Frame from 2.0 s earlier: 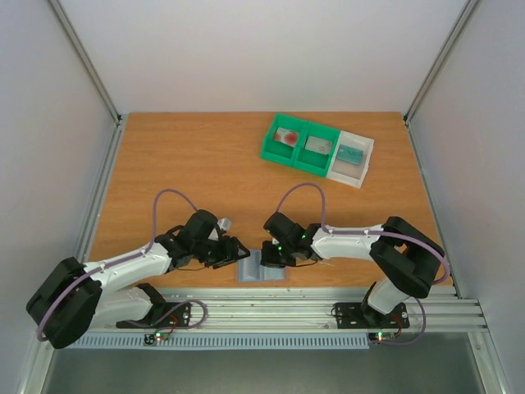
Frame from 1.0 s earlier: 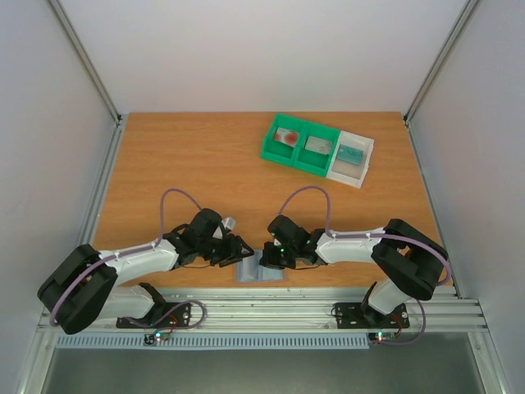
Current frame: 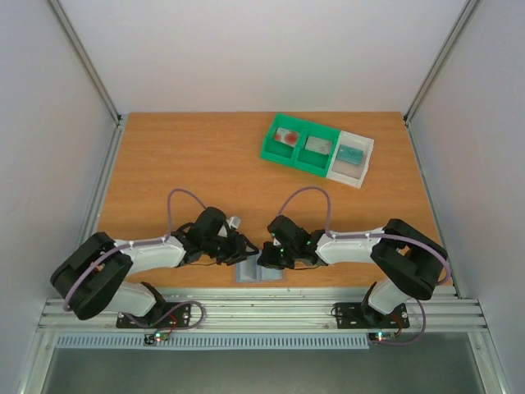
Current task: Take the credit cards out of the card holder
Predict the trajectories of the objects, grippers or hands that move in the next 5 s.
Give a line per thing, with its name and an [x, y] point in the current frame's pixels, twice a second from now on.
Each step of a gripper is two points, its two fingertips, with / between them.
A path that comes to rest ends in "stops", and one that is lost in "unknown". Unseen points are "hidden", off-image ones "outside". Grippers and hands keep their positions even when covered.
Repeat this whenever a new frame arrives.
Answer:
blue-grey card holder: [259, 266] [264, 265] [270, 265] [276, 264] stops
robot's left gripper: [251, 256]/[258, 251] [260, 259]/[266, 254] [262, 247]/[269, 243] [255, 252]/[262, 247] [257, 253]/[265, 249] [257, 255]/[265, 250] [257, 255]/[265, 250] [255, 255]/[263, 251] [256, 256]/[264, 251] [259, 255]/[265, 251] [263, 258]/[267, 255]
robot's right gripper: [259, 262]/[261, 263] [282, 255]/[288, 256] [284, 253]/[291, 254] [277, 260]/[282, 261] stops

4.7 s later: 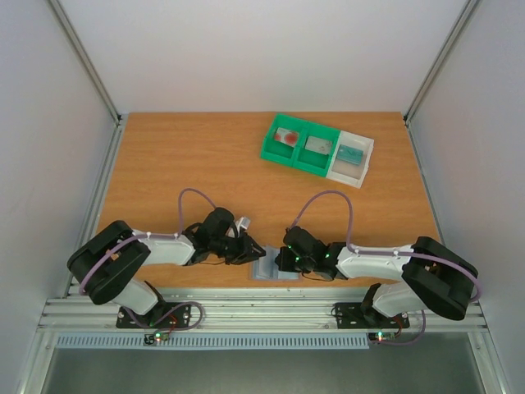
robot's left gripper: [261, 256]/[265, 254] [265, 257]/[270, 254] [270, 256]/[275, 253] [274, 255]/[279, 252] [272, 256]/[277, 254] [268, 258]/[273, 256] stops
robot's right gripper: [276, 260]/[279, 260] [277, 260]/[284, 261] [280, 257]/[290, 258] [274, 265]/[284, 265] [278, 263]/[285, 263] [281, 263]/[283, 263] [283, 263]/[285, 263] [278, 261]/[279, 261] [277, 262]/[278, 262] [281, 263]/[284, 263] [279, 255]/[287, 255]

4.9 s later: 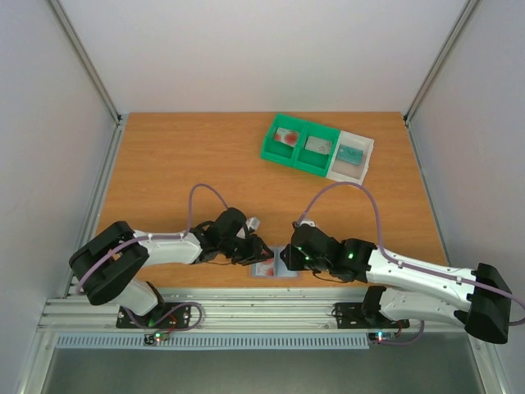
robot's left gripper: [266, 258]/[273, 255] [266, 258]/[273, 255] [266, 258]/[273, 256] [266, 258]/[273, 255] [264, 259]/[272, 257] [262, 260]/[270, 257] [259, 260]/[267, 257] [251, 259]/[259, 256] [249, 259]/[257, 256] [244, 254]/[252, 252] [251, 258]/[254, 257]
robot's right gripper: [282, 255]/[289, 255] [272, 258]/[280, 258] [275, 261]/[278, 261] [275, 262]/[276, 262] [274, 262]/[278, 262] [279, 262]/[281, 262] [264, 265]/[271, 265] [270, 263]/[275, 262] [274, 261]/[278, 261] [273, 258]/[277, 259] [270, 259]/[274, 260]

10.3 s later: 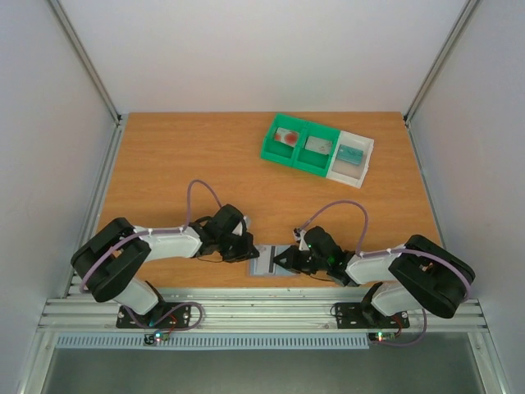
blue-grey card holder: [274, 260] [276, 260] [278, 259] [281, 259] [283, 260] [283, 260] [284, 260] [285, 261] [284, 261] [280, 261] [279, 261]
white patterned credit card: [266, 259] [268, 259] [271, 259] [274, 259] [275, 260] [275, 260] [274, 260] [278, 261] [283, 261] [292, 252] [298, 242]
robot's left gripper: [257, 255]/[258, 255] [256, 255]/[257, 255] [255, 255]/[256, 255] [256, 256]/[257, 255] [256, 256]/[258, 255] [255, 261]/[259, 260] [265, 256]/[269, 255] [264, 258]/[267, 257] [262, 257]/[265, 256] [259, 256]/[265, 256] [261, 236]/[269, 239]
robot's right gripper: [275, 259]/[275, 259] [278, 259]/[278, 259] [278, 259]/[279, 259] [284, 257]/[284, 257] [289, 260]/[291, 261] [283, 259]/[285, 260] [284, 260]/[284, 260] [287, 260]/[288, 261] [292, 262]/[292, 262] [299, 252]/[300, 252] [309, 238]/[309, 238]

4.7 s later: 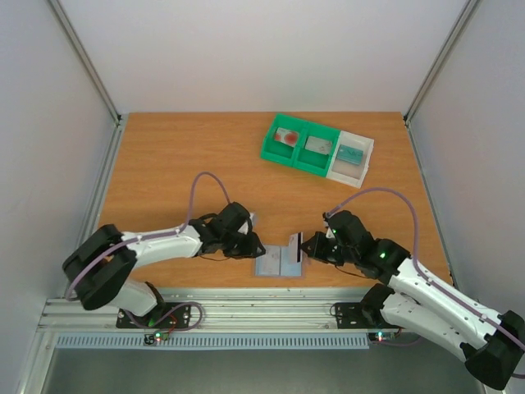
white patterned credit card: [295, 248] [299, 240] [295, 238] [290, 237] [292, 237] [289, 230] [289, 217] [291, 211] [292, 212] [291, 216] [296, 214]
robot's left gripper: [257, 252]/[264, 252] [266, 236]/[274, 243] [274, 237]/[281, 252] [280, 238]/[286, 252] [283, 240]/[283, 240] [276, 232]/[276, 232] [276, 216]/[276, 216] [279, 214]/[279, 214] [279, 216]/[279, 216] [278, 220]/[278, 219] [275, 225]/[279, 223]
robot's right gripper: [303, 246]/[303, 247] [309, 235]/[310, 236] [305, 235]/[306, 235] [300, 233]/[300, 233] [298, 230]/[299, 230] [311, 223]/[322, 230] [308, 227]/[317, 232] [305, 225]/[312, 229] [301, 221]/[306, 225] [304, 219]/[305, 220] [307, 217]/[307, 217]

